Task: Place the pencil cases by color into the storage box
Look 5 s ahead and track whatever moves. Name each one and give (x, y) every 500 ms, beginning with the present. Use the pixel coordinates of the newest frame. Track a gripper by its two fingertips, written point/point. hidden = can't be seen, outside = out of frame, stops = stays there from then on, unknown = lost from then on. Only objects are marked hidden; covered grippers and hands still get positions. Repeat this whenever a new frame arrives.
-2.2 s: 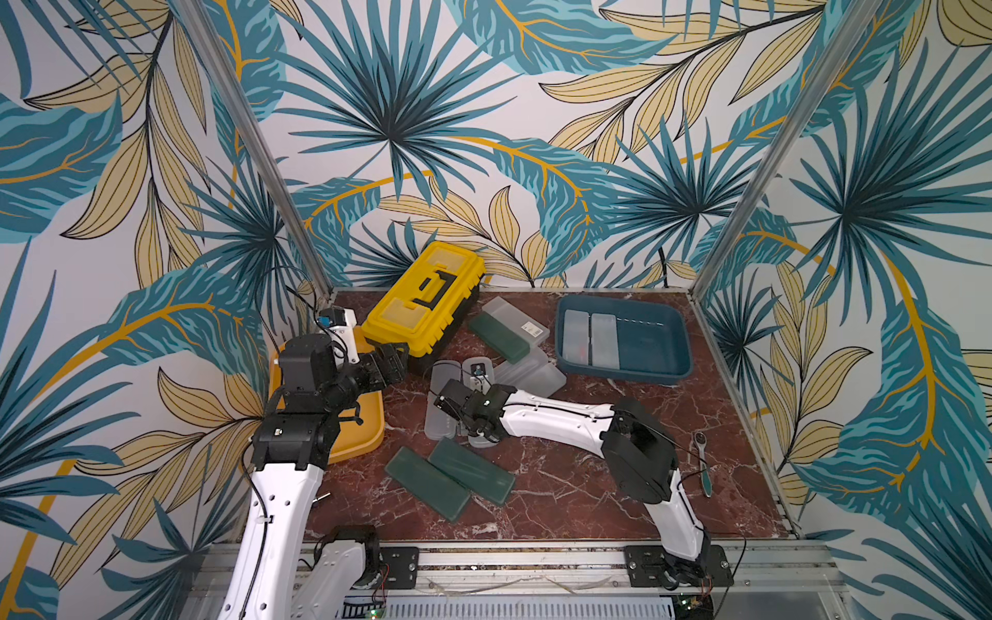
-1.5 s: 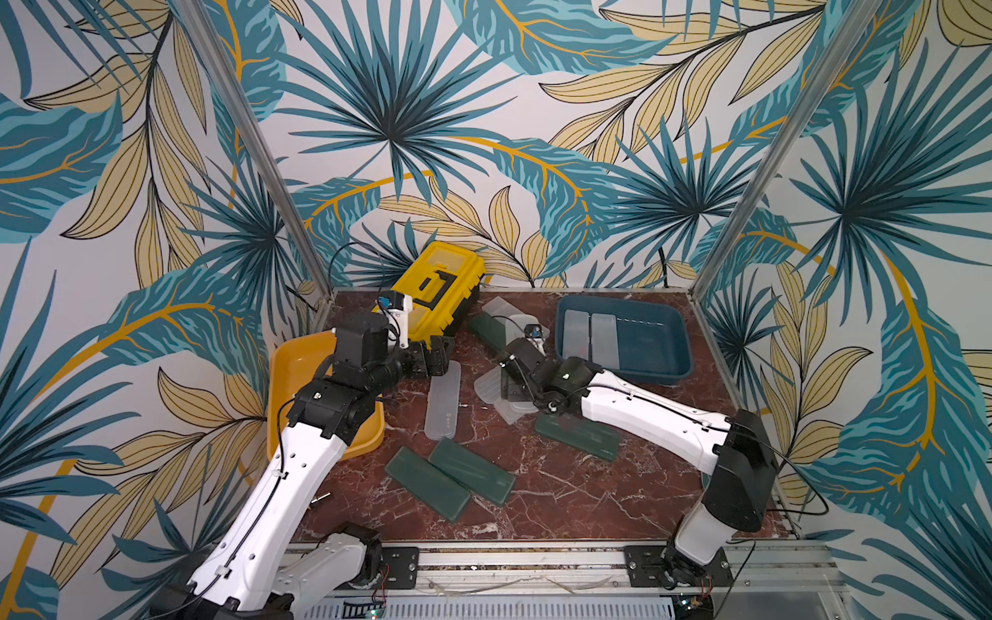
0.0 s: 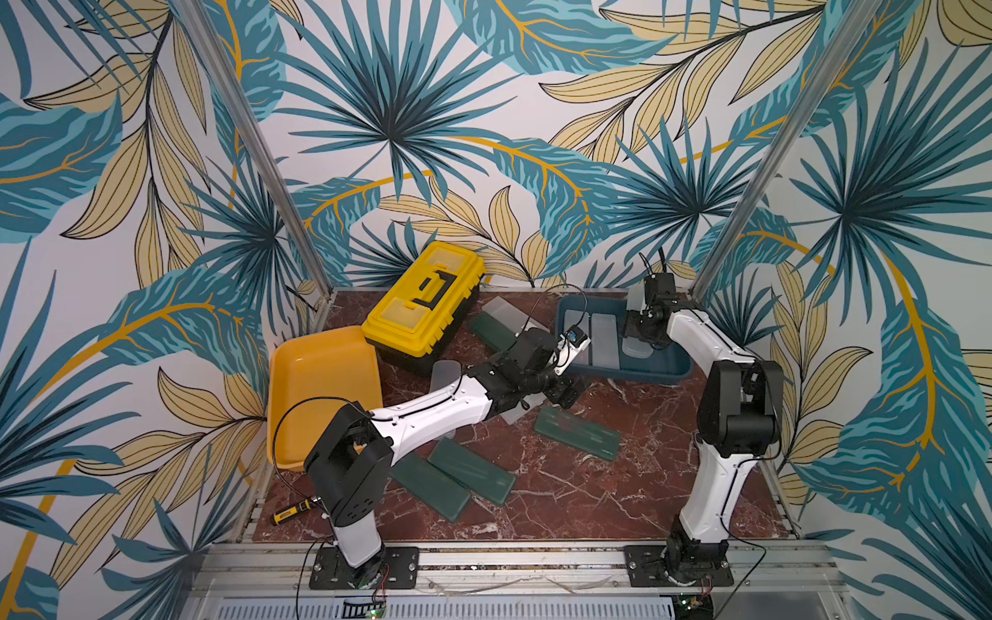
translucent rounded pencil case: (637, 319) (636, 320) (636, 322) (635, 324) (632, 327) (634, 332) (635, 337) stops
left gripper: (570, 405)/(581, 386) (565, 406)/(576, 388) (560, 408)/(572, 390) (556, 409)/(569, 391) (556, 409)/(569, 391) (556, 409)/(569, 391) (556, 409)/(569, 391) (556, 409)/(569, 391) (554, 406)/(566, 386) (549, 401)/(561, 378) (515, 413)/(523, 386)
right gripper: (625, 327)/(654, 330) (623, 327)/(653, 330) (622, 327)/(652, 330) (621, 328)/(651, 331) (618, 330)/(649, 333) (622, 336)/(651, 339) (622, 343)/(657, 348) (622, 349)/(663, 356) (617, 343)/(659, 350) (609, 327)/(649, 335) (576, 350)/(610, 360)

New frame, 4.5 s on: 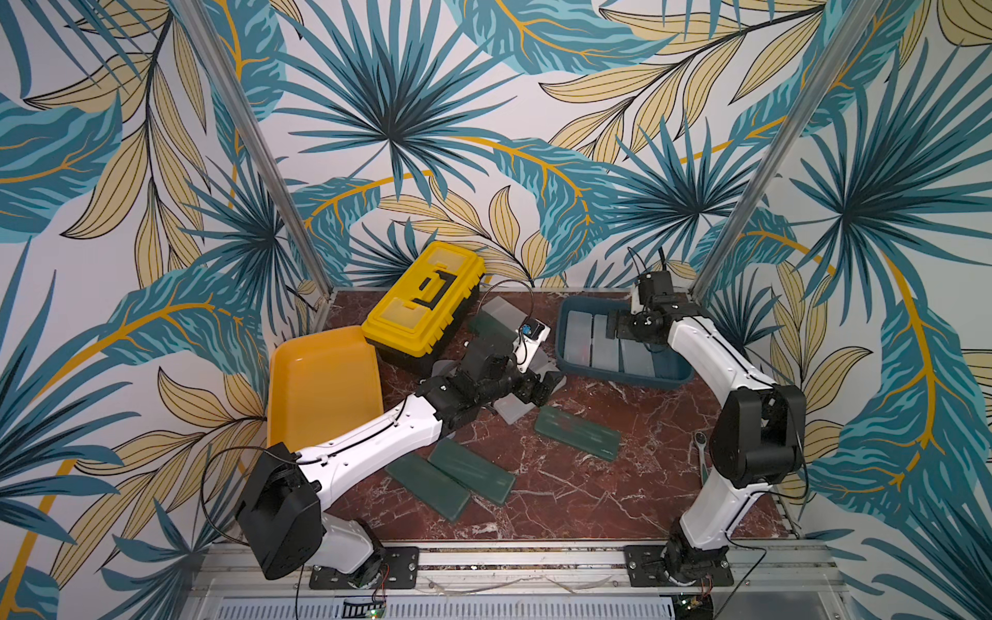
left gripper: (549, 401)/(561, 378) (515, 413)/(523, 386) (495, 437)/(503, 411) (487, 457)/(498, 430) (485, 468)/(497, 440) (491, 468)/(505, 440) (497, 468)/(512, 440) stops
right gripper: (609, 327)/(649, 335) (576, 350)/(610, 360) (551, 367)/(579, 382) (533, 371)/(560, 390) (525, 372)/(553, 394) (523, 373)/(551, 394) (520, 373)/(549, 394) stops

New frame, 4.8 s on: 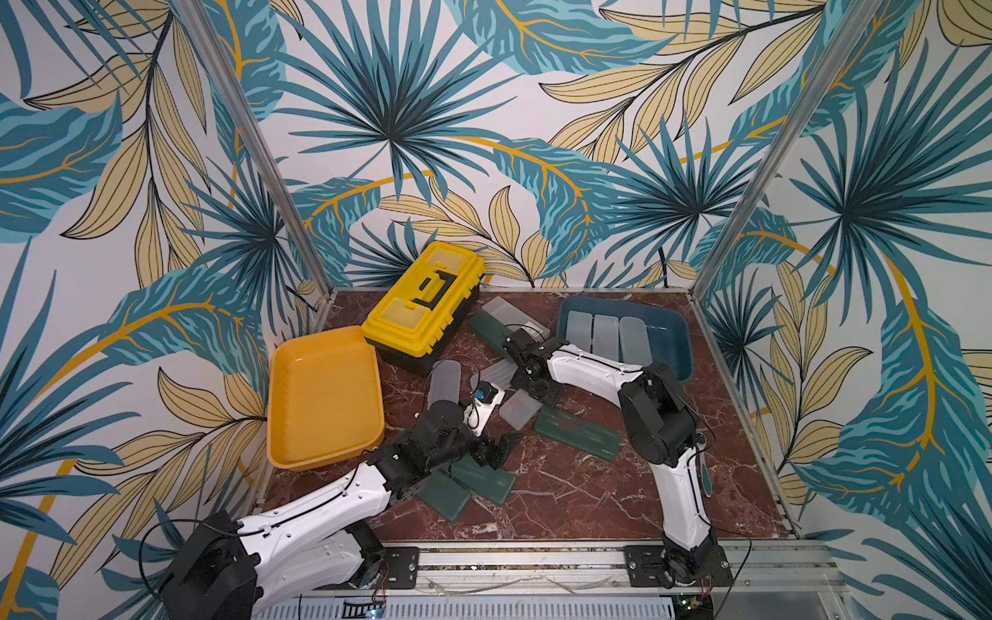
translucent rectangular pencil case: (530, 397) (530, 396) (527, 394) (524, 393) (521, 392) (519, 396) (518, 398) (519, 397) (525, 389) (545, 375) (593, 351)
left gripper: (499, 467)/(516, 437) (498, 465)/(514, 436) (495, 465)/(511, 434) (492, 464)/(509, 432) (488, 462)/(505, 431) (487, 462)/(504, 430) (487, 462)/(504, 429) (487, 462)/(504, 429) (489, 462)/(506, 430) (502, 445)/(519, 413) (529, 412)/(545, 381)
right gripper: (516, 380)/(547, 398) (517, 380)/(547, 397) (517, 375)/(546, 391) (516, 370)/(545, 384) (514, 367)/(544, 379) (512, 380)/(541, 392) (510, 383)/(540, 396) (511, 382)/(539, 394) (515, 373)/(545, 383) (534, 355)/(565, 365) (585, 331)/(615, 342)

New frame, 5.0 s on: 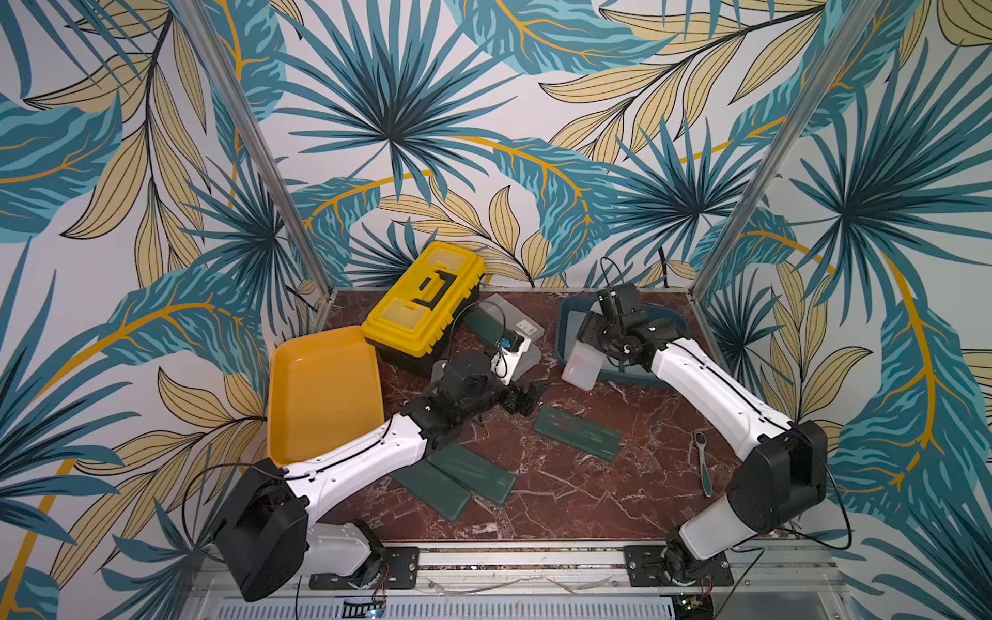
translucent rectangular pencil case: (589, 352) (647, 339) (674, 333) (664, 343) (657, 350) stops
left gripper: (529, 414)/(544, 383) (543, 382)/(560, 354) (552, 365)/(569, 338) (552, 367)/(571, 342) (552, 369)/(572, 344) (548, 375)/(569, 350) (546, 378)/(566, 353) (544, 378)/(563, 353) (543, 377)/(560, 353) (516, 385)/(526, 359) (485, 400)/(488, 374)
right gripper: (581, 332)/(611, 343) (641, 321)/(669, 334) (670, 314)/(696, 327) (670, 313)/(695, 325) (668, 312)/(694, 325) (646, 318)/(676, 330) (622, 331)/(654, 341) (617, 334)/(650, 343) (620, 333)/(653, 343) (599, 325)/(631, 335) (562, 346)/(591, 357)

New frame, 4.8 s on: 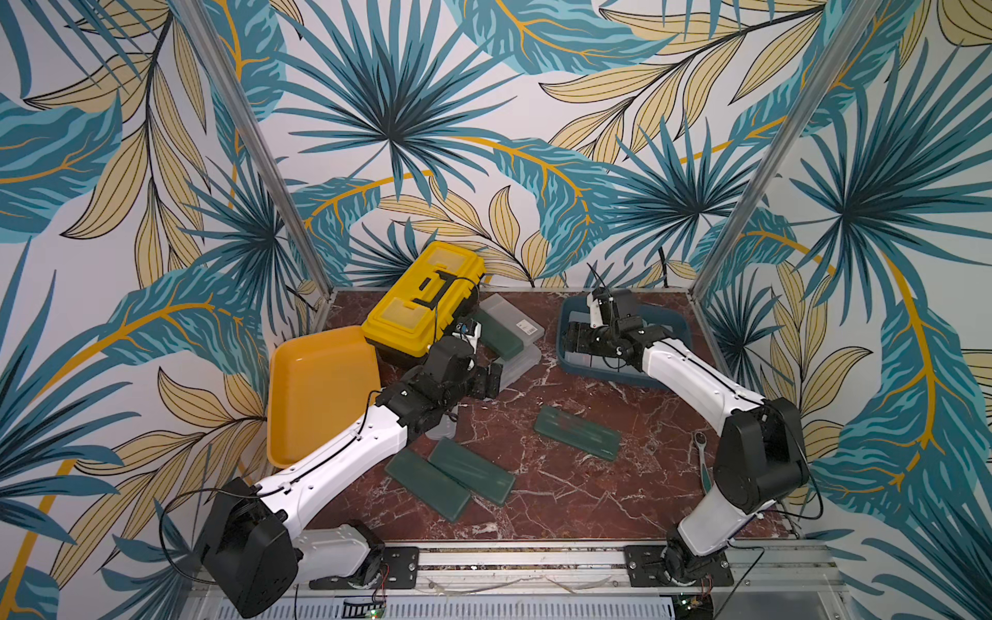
translucent rounded pencil case: (443, 400) (443, 400) (443, 400) (463, 397) (473, 397) stops
left gripper: (494, 395)/(499, 367) (465, 411)/(467, 388) (467, 417)/(467, 389) (482, 414)/(481, 390) (481, 412)/(480, 386) (450, 412)/(445, 385) (427, 410)/(420, 384) (415, 406)/(406, 381) stops
right gripper: (567, 339)/(598, 349) (550, 360)/(577, 372) (544, 363)/(570, 377) (549, 363)/(574, 378) (539, 370)/(564, 385) (508, 383)/(529, 398) (482, 390)/(503, 404) (463, 395)/(485, 408) (462, 400)/(488, 399) (463, 405)/(489, 392) (466, 407)/(490, 394)

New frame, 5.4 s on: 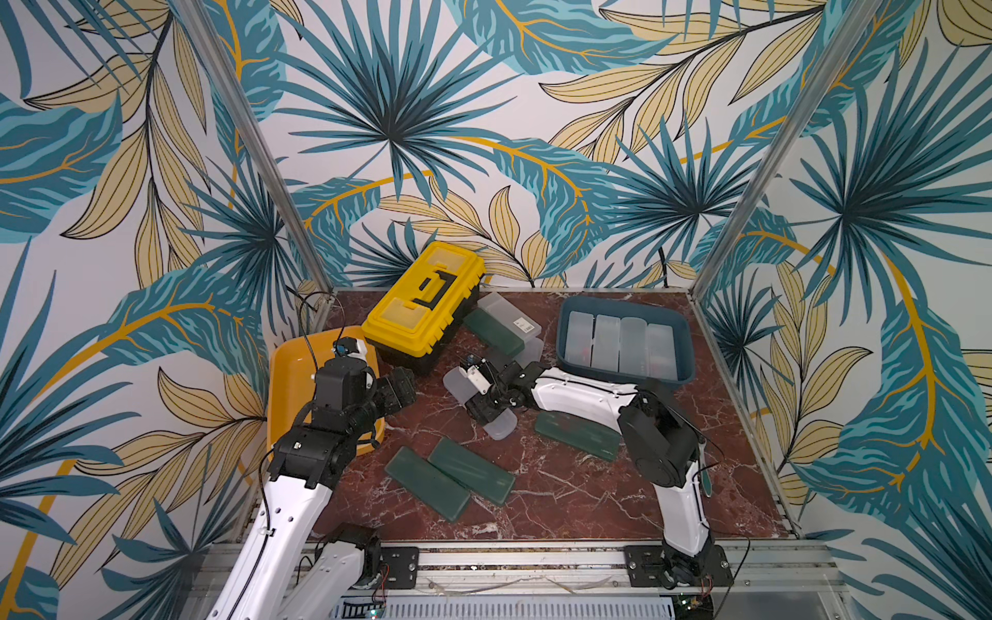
translucent rounded pencil case: (481, 403) (503, 379) (544, 345) (592, 312) (591, 313) (585, 322) (580, 329) (578, 330) stops
left gripper: (415, 398)/(408, 372) (419, 391)/(413, 362) (454, 394)/(455, 365) (504, 404)/(514, 376) (518, 408)/(528, 380) (516, 411)/(527, 382) stops
right gripper: (471, 412)/(494, 398) (491, 388)/(519, 378) (533, 352)/(562, 348) (581, 313)/(610, 316) (579, 311)/(608, 314) (573, 317)/(602, 323) (567, 323)/(597, 329) (566, 324)/(595, 331) (566, 328)/(597, 334) (566, 330)/(602, 338) (566, 315)/(605, 322)

